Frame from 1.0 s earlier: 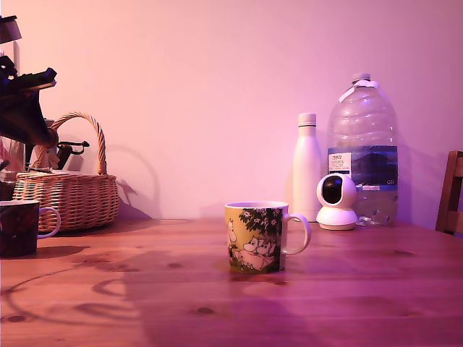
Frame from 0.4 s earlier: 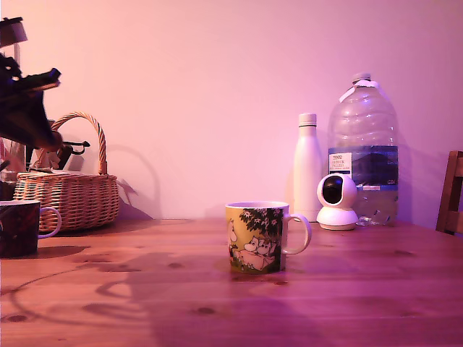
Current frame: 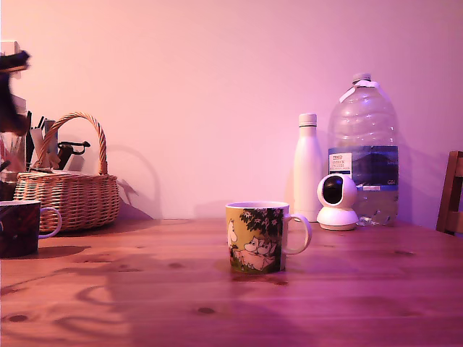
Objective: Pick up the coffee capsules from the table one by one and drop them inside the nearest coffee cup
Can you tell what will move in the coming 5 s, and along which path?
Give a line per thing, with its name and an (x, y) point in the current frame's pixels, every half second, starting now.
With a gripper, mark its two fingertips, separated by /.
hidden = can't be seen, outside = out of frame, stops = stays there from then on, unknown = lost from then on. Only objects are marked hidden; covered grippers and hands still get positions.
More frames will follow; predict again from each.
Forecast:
brown coffee capsule: (19, 125) (6, 129) (3, 146) (3, 165) (4, 181) (5, 181) (6, 180) hidden hidden hidden hidden
gripper: (7, 129)/(19, 127) outside/(1, 132) outside outside/(0, 159) outside outside/(0, 181) outside/(17, 175) outside/(28, 168) (4, 117)/(13, 117) (5, 110)/(9, 109) unknown

